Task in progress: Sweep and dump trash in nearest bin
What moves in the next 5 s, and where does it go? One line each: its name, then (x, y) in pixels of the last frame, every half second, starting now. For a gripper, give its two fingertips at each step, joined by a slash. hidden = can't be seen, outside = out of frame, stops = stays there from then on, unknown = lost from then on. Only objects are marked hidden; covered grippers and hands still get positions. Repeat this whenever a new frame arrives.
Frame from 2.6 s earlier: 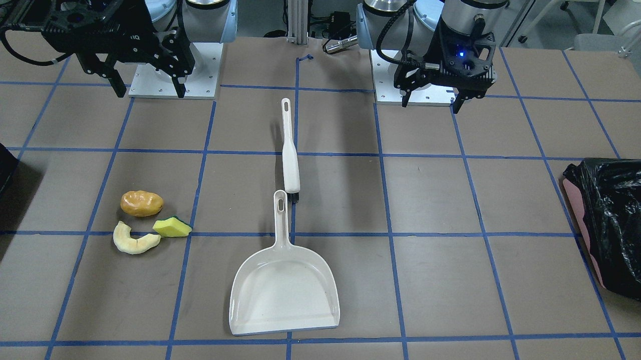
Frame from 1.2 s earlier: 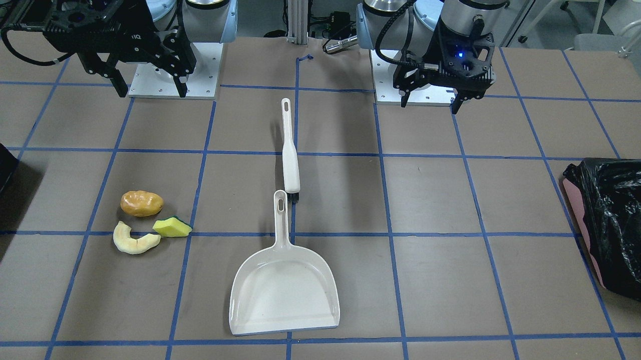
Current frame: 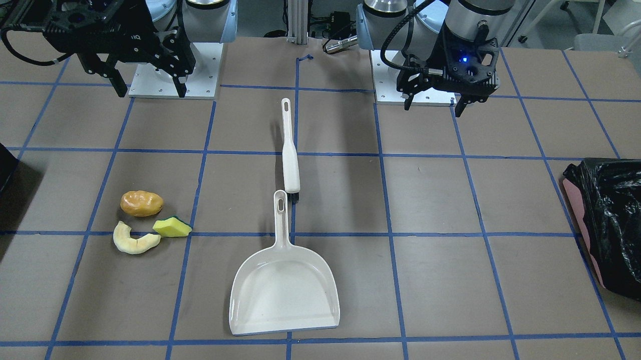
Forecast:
white dustpan: (284, 277) (284, 277) (284, 277) (284, 277) (284, 277) (284, 277) (283, 277) (253, 273) (209, 267) (160, 246) (110, 220)
robot's left gripper: (454, 114)/(408, 108) (445, 116)/(400, 110) (398, 109)/(357, 101) (366, 105)/(329, 94) (343, 107)/(309, 96) (331, 105)/(297, 98) (316, 110)/(284, 105) (306, 114)/(276, 111) (303, 119)/(275, 116) (298, 118)/(275, 117) (292, 118)/(279, 117)
robot's right gripper: (183, 95)/(129, 95) (187, 107)/(134, 107) (213, 171)/(166, 171) (262, 207)/(219, 207) (289, 211)/(250, 212) (299, 209)/(263, 210) (294, 210)/(271, 210) (284, 211)/(270, 211) (218, 192)/(202, 195) (129, 166)/(113, 173) (46, 154)/(33, 166)

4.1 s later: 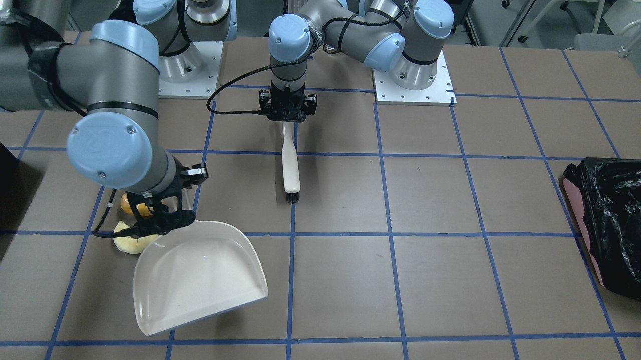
white hand brush: (290, 154) (286, 154) (282, 154) (265, 163) (244, 174) (223, 185) (209, 196) (197, 207) (181, 214) (154, 211) (128, 208)
white dustpan: (197, 265) (147, 239) (97, 213) (75, 209) (61, 211) (46, 213) (47, 214) (52, 214) stops
brown potato-like piece: (141, 203) (141, 203) (141, 203) (141, 203) (141, 203) (141, 203) (141, 203) (141, 203) (138, 202) (125, 197) (113, 192)
yellow-green sponge piece: hidden hidden (172, 227) (172, 227) (172, 227) (172, 227) (171, 227) (169, 228) (161, 228) (135, 230) (109, 232)
pale curved peel slice: (135, 240) (135, 240) (135, 240) (135, 240) (135, 240) (135, 240) (135, 240) (135, 240) (131, 241) (117, 245) (102, 249)
robot's left gripper: (302, 119)/(275, 117) (297, 118)/(276, 117) (290, 118)/(281, 117) (284, 120)/(275, 120) (257, 122)/(246, 122) (227, 137)/(216, 138) (206, 156)/(195, 157) (192, 168)/(181, 169) (180, 171)/(169, 173) (155, 173)/(144, 175) (122, 166)/(111, 167)
robot's right gripper: (190, 184)/(175, 187) (109, 162)/(93, 171) (25, 153)/(13, 166) outside outside outside outside outside stops

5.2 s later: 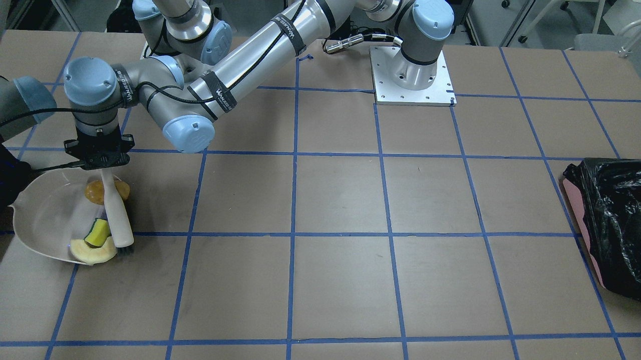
white hand brush: (115, 206) (110, 196) (115, 187) (138, 180) (161, 173) (153, 161) (137, 162) (120, 167) (111, 170) (126, 165) (140, 160)
brown potato-like piece: (107, 190) (105, 186) (103, 183) (103, 183) (103, 183) (103, 183) (98, 187) (90, 192) (85, 197) stops
robot's left gripper: (111, 163)/(99, 164) (95, 152)/(83, 155) (104, 147)/(92, 149) (136, 152)/(124, 154) (153, 134)/(142, 137) (138, 119)/(128, 122) (117, 118)/(107, 121) (96, 123)/(85, 126) (80, 128)/(69, 131) (91, 127)/(79, 130) (123, 114)/(112, 117)

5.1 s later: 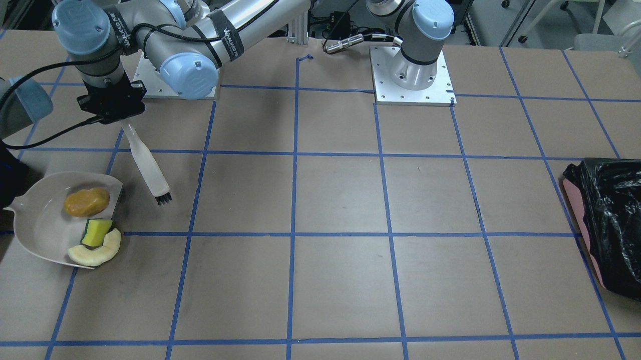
white hand brush: (143, 159) (147, 176) (150, 192) (153, 208) (143, 220) (152, 223) (160, 228) (154, 238) (144, 239) (124, 216) (130, 211)
white dustpan: (58, 218) (60, 219) (62, 219) (64, 220) (73, 223) stops
brown potato-like piece: (86, 202) (88, 203) (89, 203) (91, 204) (100, 205) (105, 206) (106, 206) (106, 206) (105, 205) (104, 203) (102, 200)
yellow-green sponge piece: (96, 232) (97, 232) (98, 233) (99, 233) (106, 231) (110, 231) (111, 231) (111, 231) (104, 230) (84, 226) (69, 223)
pale curved peel slice: (96, 251) (98, 251) (100, 251) (102, 251) (110, 253) (117, 254) (120, 254) (119, 254) (115, 253) (103, 249) (92, 246)
robot's left gripper: (127, 114)/(116, 117) (137, 131)/(125, 134) (151, 149)/(140, 152) (146, 160)/(135, 162) (141, 171)/(129, 172) (148, 176)/(136, 178) (160, 173)/(148, 175) (152, 183)/(140, 185) (137, 194)/(125, 196) (101, 172)/(89, 175) (102, 153)/(89, 156)
robot's right gripper: outside outside outside outside (4, 203)/outside (13, 207)/(6, 220) stops

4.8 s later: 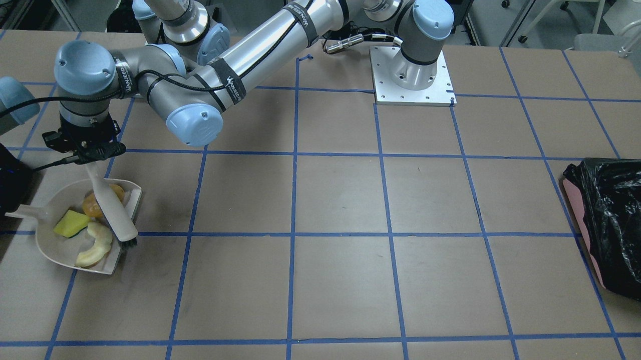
white hand brush: (110, 202) (167, 229) (223, 255) (263, 252) (288, 223) (303, 199) (294, 188) (292, 183) (293, 180) stops
white dustpan: (79, 224) (72, 223) (65, 222) (48, 202) (21, 167) (2, 142) hidden hidden hidden hidden hidden
pale curved peel slice: (95, 246) (87, 245) (80, 244) hidden hidden hidden hidden hidden hidden hidden hidden
robot's left gripper: (90, 153)/(78, 156) (138, 172)/(126, 175) (204, 193)/(191, 197) (279, 190)/(266, 192) (314, 154)/(302, 154) (304, 144)/(294, 145) (299, 138)/(289, 138) (299, 135)/(289, 135) (302, 133)/(292, 133) stops
robot's right gripper: (12, 206)/(5, 219) (12, 207)/(5, 220) (9, 207)/(2, 220) outside outside outside outside outside outside outside outside

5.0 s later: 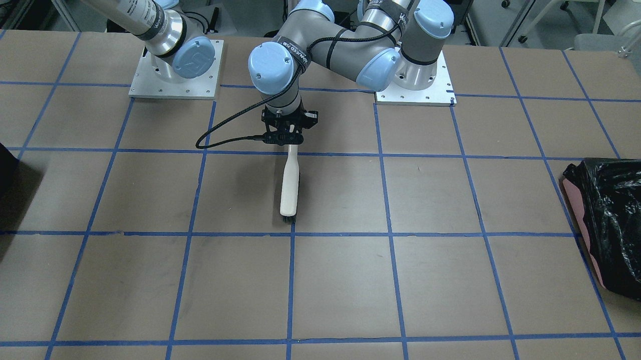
white dustpan: hidden hidden hidden hidden hidden hidden hidden hidden (6, 225) (64, 259) (118, 291)
robot's left gripper: (300, 130)/(291, 130) (300, 131)/(291, 131) (300, 131)/(291, 131) (302, 131)/(290, 131) (304, 132)/(288, 131) (310, 135)/(289, 135) (326, 148)/(287, 149) (407, 157)/(358, 158) (453, 141)/(403, 145) (469, 139)/(419, 139) (470, 132)/(420, 131)
robot's right gripper: outside outside outside outside outside outside outside outside outside (7, 201)/outside (98, 213)/(81, 220)

